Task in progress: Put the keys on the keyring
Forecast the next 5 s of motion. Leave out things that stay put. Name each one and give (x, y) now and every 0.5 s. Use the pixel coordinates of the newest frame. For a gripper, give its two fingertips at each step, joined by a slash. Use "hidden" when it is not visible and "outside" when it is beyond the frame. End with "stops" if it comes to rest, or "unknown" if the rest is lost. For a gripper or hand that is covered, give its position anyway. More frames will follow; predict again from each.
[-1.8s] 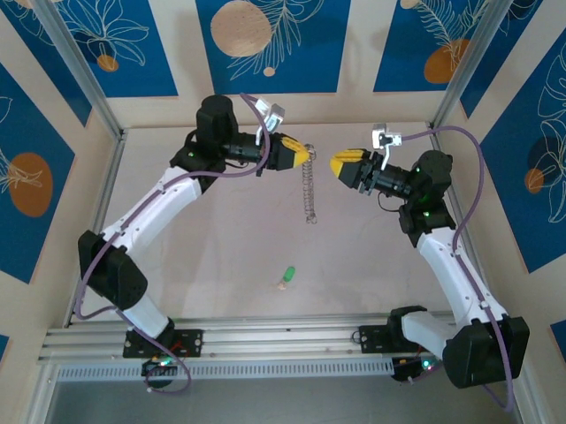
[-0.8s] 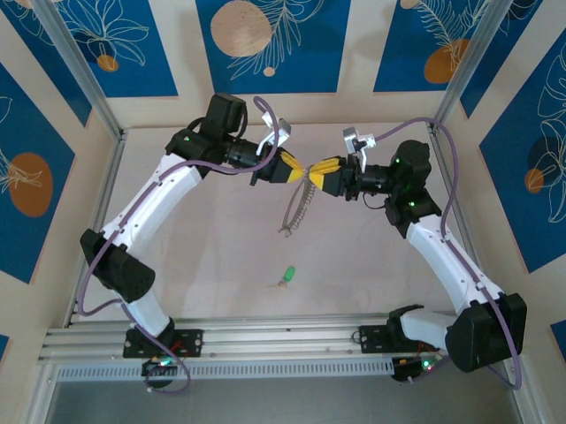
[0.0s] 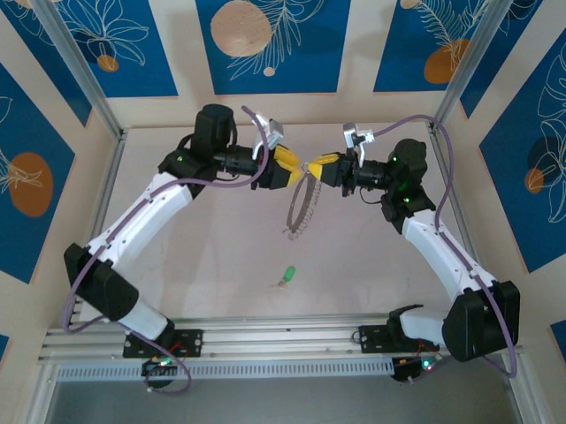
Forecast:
large metal keyring with small rings: (303, 201) (310, 185) (312, 175) (309, 171) (307, 176) (303, 173) (313, 177) (309, 177) (306, 175) (301, 175) (299, 175)
robot's left gripper: (299, 164)/(301, 175) (296, 143)/(298, 151) (301, 138)/(301, 144) (308, 148)/(308, 153) (311, 150)/(311, 156) (310, 148)/(311, 153) (310, 149)/(310, 149) (310, 150)/(310, 150) (309, 148)/(309, 148) (297, 152)/(297, 152) (293, 154)/(293, 154)
robot's right gripper: (309, 165)/(309, 165) (313, 155)/(313, 155) (316, 145)/(316, 145) (316, 142)/(316, 142) (313, 144)/(313, 144) (313, 146)/(313, 145) (313, 145)/(313, 145) (315, 146)/(316, 142) (335, 157)/(337, 152) (329, 162)/(330, 159) (327, 166)/(328, 163)

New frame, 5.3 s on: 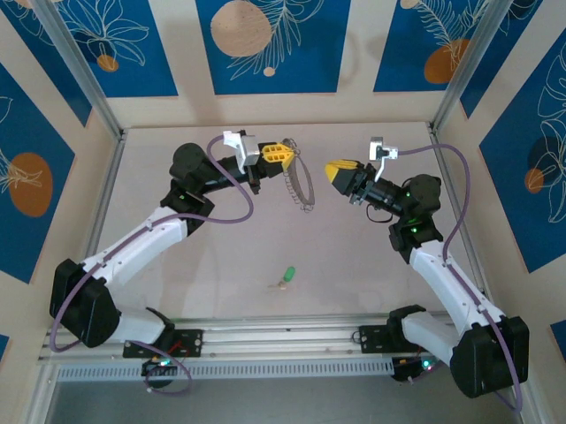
large metal keyring with small rings: (299, 175) (296, 179) (283, 178) (272, 172) (263, 168) (254, 160) stops
key with green tag: (285, 278) (285, 278) (285, 278) (285, 278) (285, 278) hidden hidden hidden hidden hidden (299, 252)
robot's left gripper: (293, 153)/(293, 153) (292, 157)/(292, 157) (273, 155)/(273, 155) (262, 149)/(262, 149) (253, 144)/(253, 145) (242, 135)/(243, 135) stops
robot's right gripper: (326, 166)/(328, 164) (325, 170)/(327, 169) (324, 220)/(326, 221) (300, 267)/(306, 268) (281, 274)/(290, 275) (279, 278)/(286, 279) (287, 279)/(289, 279) (289, 272)/(290, 272) (300, 255)/(301, 255) (292, 249)/(298, 250) (294, 237)/(304, 240)

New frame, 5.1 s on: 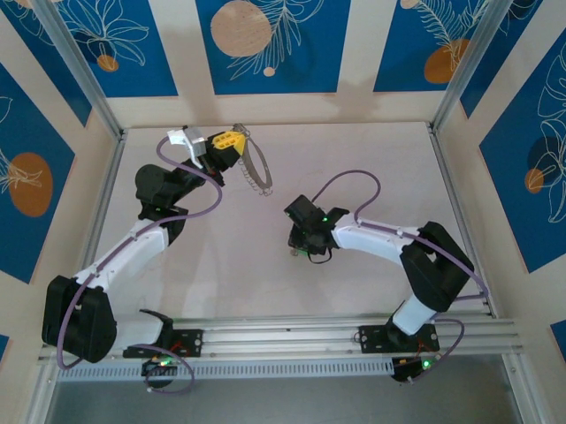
key with green tag: (299, 252) (298, 252) (297, 253) (297, 253) (297, 253) (294, 252) (296, 244) stops
robot's right gripper: (296, 241)/(305, 244) (289, 242)/(297, 244) (292, 245)/(298, 247) (291, 246)/(299, 248) (293, 246)/(298, 247) (295, 246)/(296, 246) (295, 234)/(295, 234) (299, 226)/(302, 227) (293, 234)/(299, 236) stops

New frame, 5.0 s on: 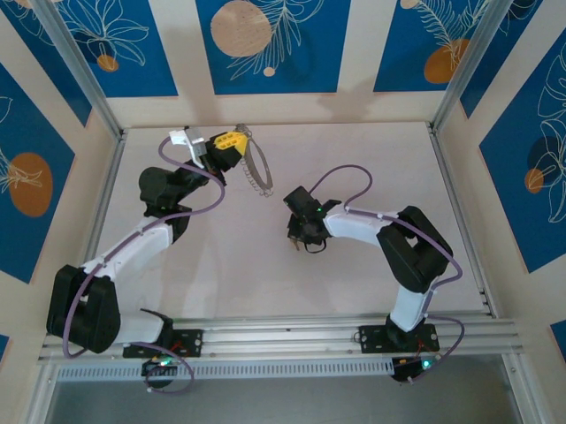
large metal keyring with small rings: (255, 161) (255, 161) (256, 161) (256, 161) (256, 161) (261, 165) (277, 174) (288, 176) (291, 177) (294, 180) (295, 181)
key with green tag: (296, 240) (296, 240) (296, 240) (298, 237) (301, 232) (310, 209) (321, 181) (323, 170) (315, 168) (305, 166) (300, 163)
robot's left gripper: (243, 135)/(243, 135) (244, 136)/(244, 136) (244, 136)/(244, 136) (244, 136)/(244, 136) (245, 136)/(245, 136) (250, 140)/(250, 141) (272, 151)/(272, 151) (283, 152)/(283, 152) (285, 153)/(285, 153) (289, 156)/(289, 156) (290, 157)/(290, 157)
robot's right gripper: (296, 233)/(301, 234) (297, 232)/(299, 232) (296, 233)/(299, 233) (296, 230)/(297, 230) (301, 224)/(302, 224) (312, 204)/(312, 204) (328, 171)/(329, 171) (329, 158)/(329, 158) (324, 159)/(324, 159) (312, 155)/(312, 155) (303, 154)/(303, 154)

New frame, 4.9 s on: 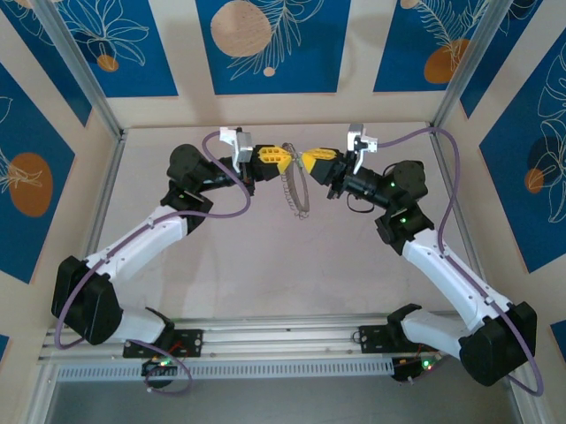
robot's left gripper: (290, 157)/(290, 157) (291, 157)/(291, 158) (291, 157)/(291, 157) (291, 157)/(291, 157) (291, 155)/(291, 156) (290, 153)/(290, 153) (294, 154)/(294, 154) (299, 153)/(299, 153) (300, 148)/(300, 148) stops
robot's right gripper: (304, 155)/(304, 154) (303, 152)/(303, 151) (305, 150)/(305, 149) (305, 151)/(305, 150) (303, 152)/(304, 152) (302, 154)/(303, 153) (308, 160)/(312, 154) (316, 157)/(320, 150) (313, 154)/(316, 147) (307, 154)/(309, 149) (306, 154)/(307, 149)

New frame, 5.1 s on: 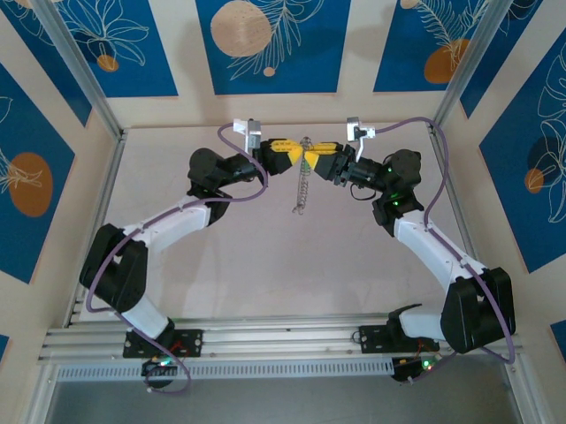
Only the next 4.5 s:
large metal keyring with small rings: (302, 176) (302, 178) (304, 181) (305, 183) (304, 186) (296, 191) (289, 195) (293, 194) (295, 193) (298, 187)
key with green tag: (306, 166) (306, 165) (308, 166) (310, 168) (311, 170) (305, 174) (300, 178) (300, 178) (300, 175) (302, 169)
robot's left gripper: (302, 148)/(302, 149) (302, 149)/(302, 149) (302, 149)/(302, 149) (302, 148)/(302, 151) (284, 142)/(287, 157) (288, 157)/(289, 168) (290, 163)/(291, 171) (293, 168)/(294, 170) (295, 169)/(295, 169) (301, 165)/(301, 165)
robot's right gripper: (306, 154)/(307, 149) (306, 151)/(308, 147) (305, 147)/(305, 146) (306, 148)/(306, 148) (309, 151)/(309, 151) (298, 160)/(298, 160) (294, 164)/(294, 163) (293, 164)/(293, 164) (294, 163)/(294, 163) (305, 151)/(307, 145)

